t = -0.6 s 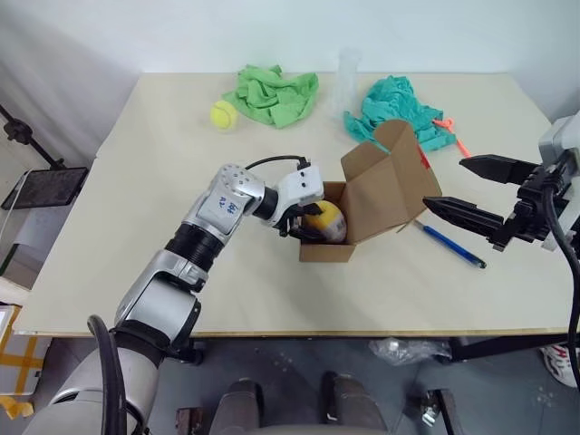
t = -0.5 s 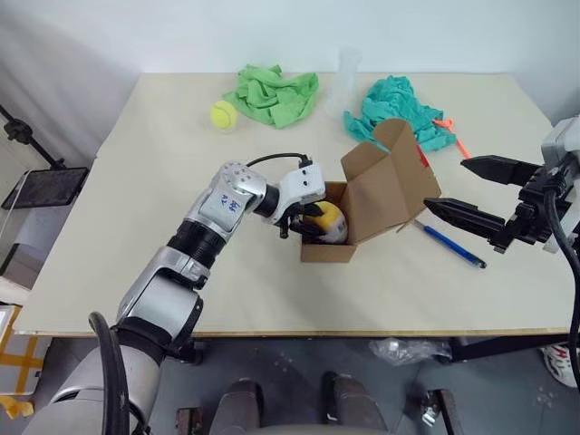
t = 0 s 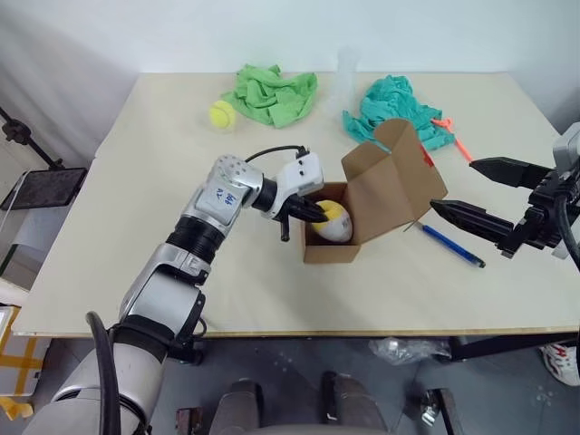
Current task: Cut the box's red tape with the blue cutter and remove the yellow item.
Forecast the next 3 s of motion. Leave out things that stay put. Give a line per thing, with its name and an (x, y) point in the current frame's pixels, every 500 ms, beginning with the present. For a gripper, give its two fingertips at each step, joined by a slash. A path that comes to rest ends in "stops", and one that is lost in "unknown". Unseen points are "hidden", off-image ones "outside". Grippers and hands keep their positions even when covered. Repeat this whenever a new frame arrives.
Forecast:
yellow and white egg-shaped toy: (331, 221) (284, 213) (238, 205) (200, 198) (199, 198) (198, 199) (194, 203)
brown cardboard box: (372, 195) (371, 195) (370, 194) (370, 194) (370, 194) (367, 194) (358, 195)
left gripper: (324, 211)/(328, 219) (278, 206)/(282, 213) (231, 201)/(237, 207) (190, 196)/(201, 203) (185, 170)/(215, 194) (215, 211)/(235, 243) (223, 254)/(233, 287)
right gripper: (469, 164)/(430, 202) (445, 156)/(413, 200) (421, 147)/(397, 197) (399, 141)/(381, 197) (418, 146)/(399, 194) (492, 181)/(468, 220) (494, 253)/(471, 290)

